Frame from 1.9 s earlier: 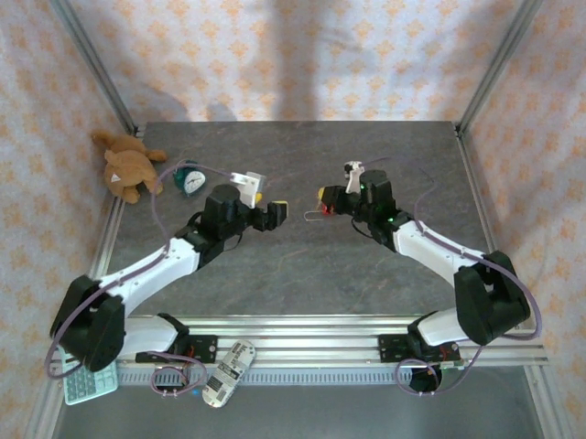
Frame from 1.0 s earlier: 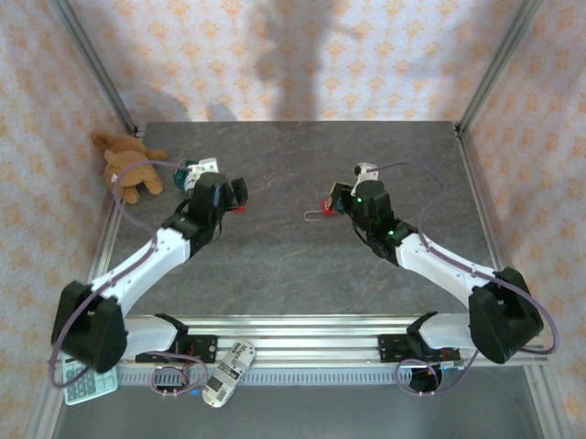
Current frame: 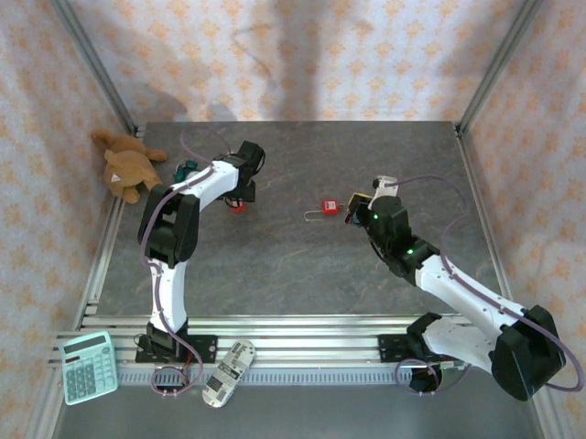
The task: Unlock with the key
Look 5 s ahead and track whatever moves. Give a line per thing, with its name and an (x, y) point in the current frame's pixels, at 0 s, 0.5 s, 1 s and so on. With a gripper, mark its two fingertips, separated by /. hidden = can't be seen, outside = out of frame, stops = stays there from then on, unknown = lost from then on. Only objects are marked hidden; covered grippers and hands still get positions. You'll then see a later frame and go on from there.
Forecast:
red padlock with key: (237, 200) (235, 203) (233, 209) hidden hidden hidden (244, 238) (247, 241) (250, 244) (256, 251) (259, 255)
robot's left gripper: (222, 195)/(243, 196) (229, 205)/(243, 206) (227, 217)/(239, 217) (236, 247)/(249, 243) (249, 248)/(268, 243) (258, 231)/(280, 227) (223, 216)/(245, 211) (223, 224)/(245, 219) (233, 237)/(255, 233) (246, 248)/(268, 244) (247, 242)/(270, 240)

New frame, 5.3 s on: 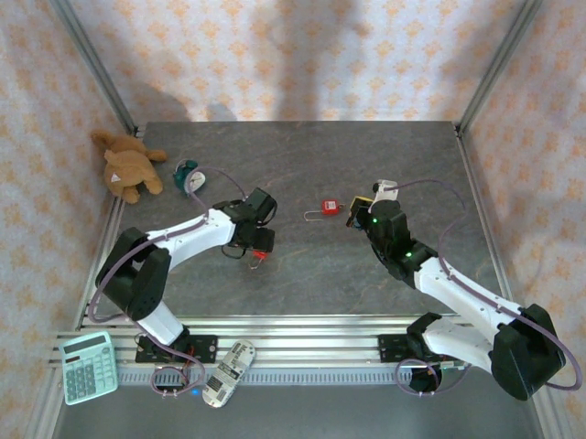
red padlock with key: (259, 255) (259, 255) (259, 255) (259, 255) (273, 239) (301, 241) (310, 239) (313, 235) stops
robot's left gripper: (244, 241)/(266, 244) (250, 245)/(269, 252) (250, 250)/(266, 257) (255, 253)/(266, 256) (267, 239)/(276, 242) (293, 237)/(302, 244) (305, 239)/(314, 247) stops
robot's right gripper: (358, 199)/(358, 199) (358, 199)/(358, 199) (358, 200)/(358, 200) (358, 200)/(358, 200) (352, 199)/(352, 199) (337, 197)/(337, 197) (332, 204)/(332, 204) (329, 211)/(329, 211) (328, 211)/(328, 211) (326, 214)/(326, 214) (325, 216)/(325, 216)

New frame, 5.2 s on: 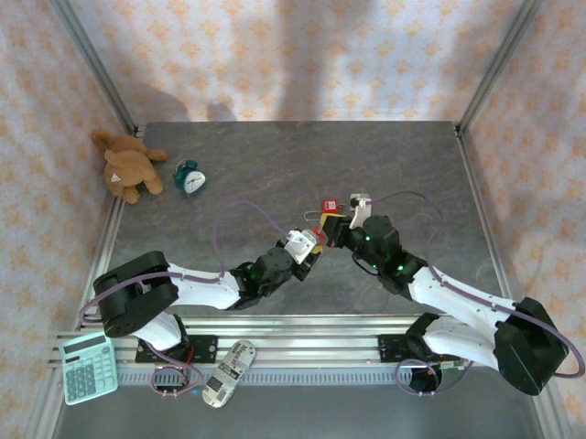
robot's right gripper: (324, 217)/(324, 217) (323, 217)/(324, 217) (322, 220)/(322, 220) (320, 217)/(320, 217) (319, 216)/(320, 216) (320, 216)/(320, 216) (324, 208)/(324, 208) (326, 206)/(326, 206) (338, 198)/(338, 197) (331, 205)/(332, 205) (327, 211)/(327, 211)

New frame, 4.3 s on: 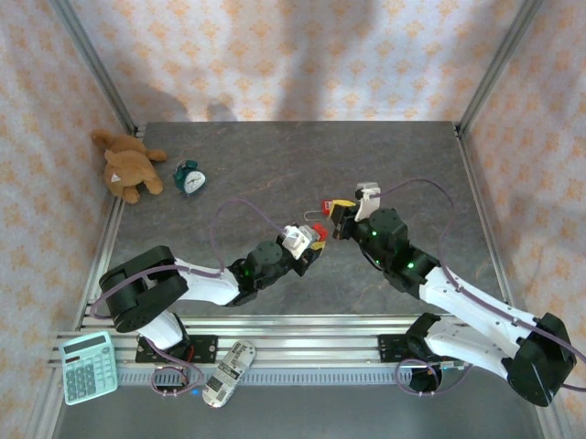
red padlock with key: (316, 234) (316, 234) (316, 234) (315, 235) (315, 235) (314, 236) (312, 238) (312, 230) (312, 223) stops
robot's left gripper: (314, 233)/(321, 241) (314, 233)/(322, 241) (314, 233)/(321, 240) (314, 232)/(322, 239) (312, 234)/(320, 241) (308, 236)/(316, 243) (308, 236)/(315, 243) (307, 233)/(315, 241) (312, 222)/(320, 230) (307, 225)/(314, 233) (307, 220)/(314, 228)
robot's right gripper: (335, 203)/(335, 203) (326, 211)/(326, 211) (328, 214)/(328, 214) (327, 215)/(327, 215) (326, 217)/(326, 217) (321, 220)/(321, 220) (320, 221)/(320, 221) (321, 219)/(321, 219) (321, 213)/(321, 213) (316, 217)/(316, 217) (320, 216)/(324, 215)

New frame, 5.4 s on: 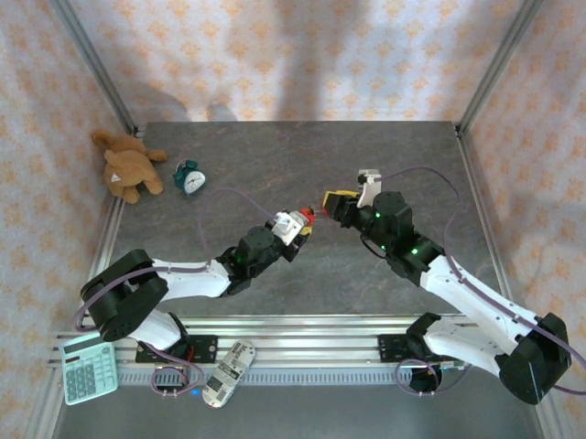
red padlock with key: (305, 218) (309, 187) (297, 205) (297, 227) (299, 232) (301, 233) (303, 234) (305, 233) (310, 231) (310, 227) (309, 226)
robot's left gripper: (299, 218)/(307, 226) (301, 188)/(310, 196) (288, 219)/(291, 229) (290, 222)/(291, 229) (293, 228)/(294, 235) (297, 229)/(297, 235) (298, 230)/(298, 237) (299, 229)/(300, 235) (307, 227)/(308, 233) (307, 221)/(308, 226) (307, 220)/(307, 226)
robot's right gripper: (328, 194)/(337, 194) (345, 189)/(358, 192) (346, 196)/(362, 201) (331, 217)/(339, 219) (331, 220)/(337, 221) (317, 232)/(324, 231) (317, 229)/(324, 229) (319, 222)/(332, 225) (324, 213)/(332, 226) (313, 221)/(319, 232) (313, 222)/(316, 228)

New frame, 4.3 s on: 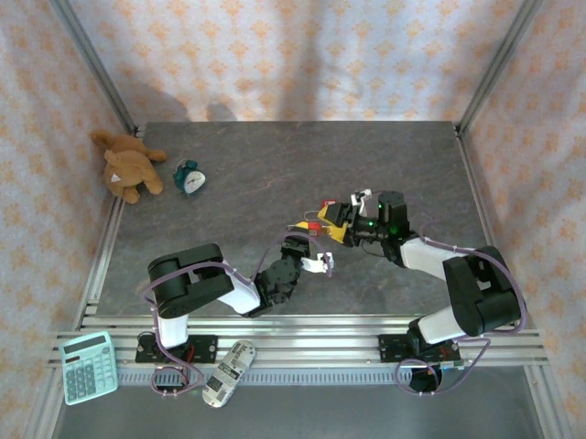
robot's left gripper: (306, 225)/(307, 231) (307, 220)/(308, 226) (306, 217)/(308, 228) (294, 211)/(303, 228) (270, 183)/(286, 207) (283, 213)/(290, 238) (291, 219)/(294, 240) (295, 224)/(297, 235) (296, 228)/(296, 228) (292, 225)/(292, 226) (289, 223)/(289, 223)
robot's right gripper: (319, 216)/(326, 229) (312, 221)/(316, 229) (313, 222)/(316, 228) (315, 214)/(318, 219) (318, 215)/(321, 219) (318, 219)/(322, 223) (317, 225)/(322, 228) (317, 225)/(321, 229) (317, 225)/(321, 229) stops

